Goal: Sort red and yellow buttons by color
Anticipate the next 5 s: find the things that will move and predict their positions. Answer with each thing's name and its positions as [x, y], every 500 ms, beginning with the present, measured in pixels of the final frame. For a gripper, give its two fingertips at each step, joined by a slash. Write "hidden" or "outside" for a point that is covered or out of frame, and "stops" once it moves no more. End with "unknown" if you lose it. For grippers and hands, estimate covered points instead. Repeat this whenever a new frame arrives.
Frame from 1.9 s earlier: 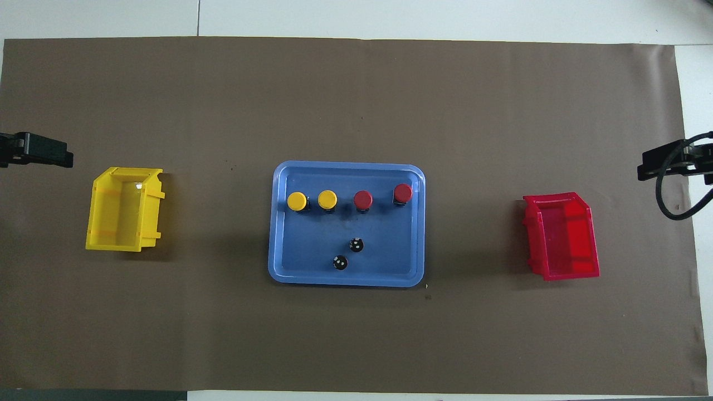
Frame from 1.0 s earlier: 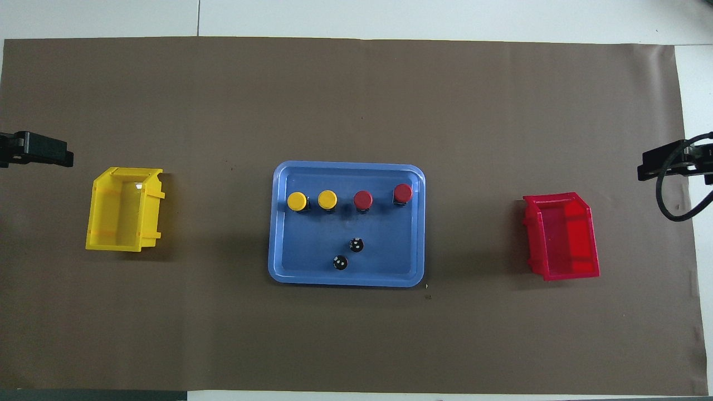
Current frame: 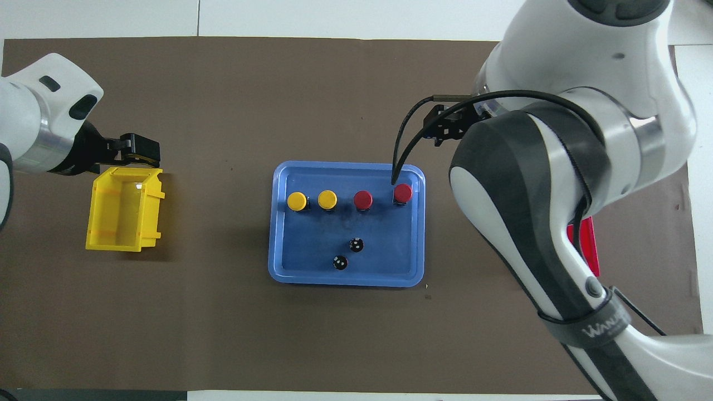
yellow button: [296, 202] [296, 202] [296, 202] [296, 202] [296, 202] [296, 202] hidden hidden [300, 204] [289, 200] [209, 195]
red button: [402, 194] hidden [402, 194] [402, 194] [402, 194] hidden [443, 167] [533, 179] hidden hidden hidden
robot's left gripper: [153, 159]/[97, 166] [188, 170]/[135, 177] [245, 181]/[196, 190] [275, 189]/[230, 197] [301, 197]/[259, 205] [309, 197]/[269, 205] [308, 197]/[276, 205] [312, 199]/[285, 206] [307, 192]/[286, 198] [302, 194]/[284, 199] [229, 179]/[208, 186]
robot's right gripper: [497, 142]/[441, 139] [438, 163]/[394, 160] [416, 180]/[376, 178] [415, 183]/[382, 184] [414, 188]/[389, 189] [410, 194]/[394, 195] [437, 170]/[421, 171] [551, 173]/[532, 175] [576, 212]/[558, 213] [571, 231]/[554, 232] [569, 240]/[553, 242]

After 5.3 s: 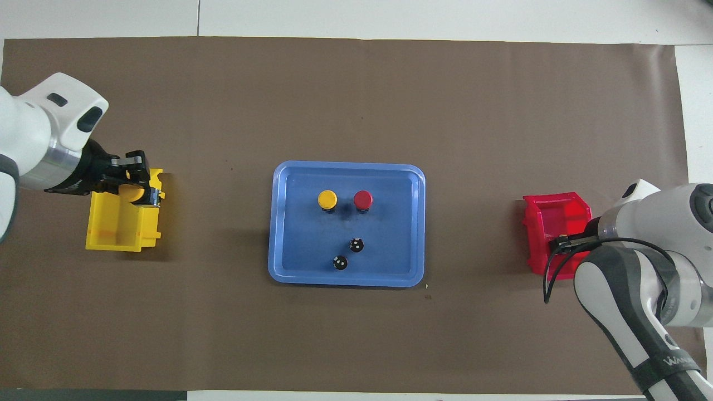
yellow button: [137, 194] [119, 197] [103, 202] [110, 218] [118, 224] [118, 225] [118, 224] [119, 223] [119, 223] [119, 223] hidden
robot's left gripper: [144, 181]/[120, 187] [84, 178]/[61, 181] [105, 190]/[85, 192] [117, 209]/[98, 210] [125, 216]/[107, 217] [125, 218]/[107, 218] [126, 215]/[105, 216] [118, 211]/[92, 212] [167, 197]/[125, 203] [196, 193]/[149, 202] [205, 185]/[159, 196]
robot's right gripper: [575, 244]/[558, 246] [575, 247]/[559, 249] [574, 250]/[558, 253] [577, 251]/[557, 254] [578, 250]/[556, 254] [591, 229]/[565, 234] [495, 188]/[462, 189] [391, 176]/[358, 177] [372, 192]/[344, 194] [380, 196]/[348, 199] [376, 198]/[350, 201]

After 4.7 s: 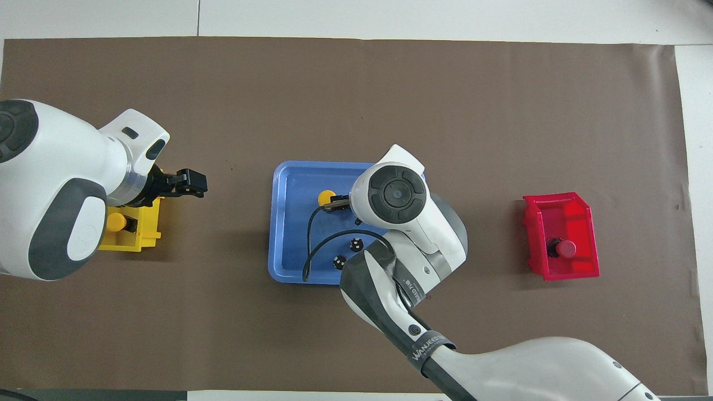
yellow button: [328, 200] [328, 200] [328, 200] [328, 200] [328, 200] hidden hidden [316, 195] [213, 166] [115, 161] [99, 172]
red button: hidden hidden hidden [514, 172] [566, 184] [568, 207] [564, 220] [559, 224] stops
robot's left gripper: [198, 190]/[150, 199] [229, 180]/[184, 192] [285, 172]/[244, 188] [326, 180]/[287, 197] [338, 186]/[301, 201] [338, 190]/[308, 202] [333, 193]/[316, 200] [323, 185]/[306, 193] [217, 155]/[197, 162] [123, 151]/[101, 155] [103, 163]/[82, 168]
robot's right gripper: [379, 196]/[348, 200] [372, 197]/[352, 199] [395, 176]/[376, 177] [504, 161]/[483, 163] [592, 171]/[572, 174] [580, 200]/[561, 203] [571, 210]/[553, 214] [566, 215]/[549, 219] [570, 218]/[544, 224] [580, 212]/[549, 220] [607, 192]/[571, 200]

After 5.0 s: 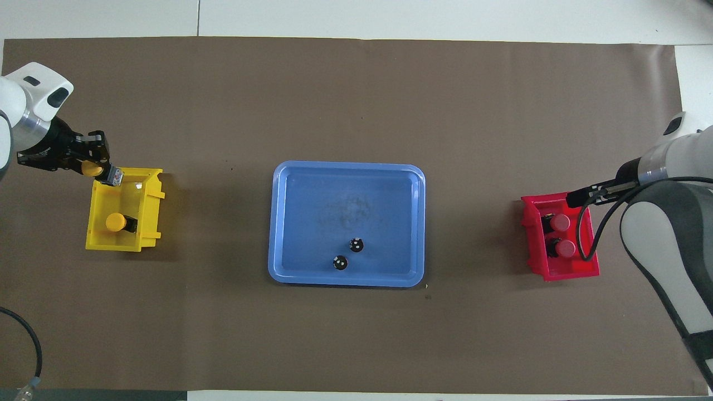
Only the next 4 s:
yellow button: [99, 172] [110, 189] [117, 194] [121, 194] stops
robot's left gripper: [103, 163]/[82, 168] [114, 180]/[95, 186] [122, 186]/[103, 191] [127, 186]/[109, 191] [127, 181]/[100, 189] [122, 166]/[77, 178] [90, 160]/[39, 169] [49, 175]/outside [44, 176]/outside
robot's right gripper: [607, 192]/[571, 200] [678, 183]/[622, 189] outside/[667, 176] outside/[692, 175] outside/[690, 176] outside/[687, 176] outside/[678, 176] outside/[654, 176] outside/[656, 176]

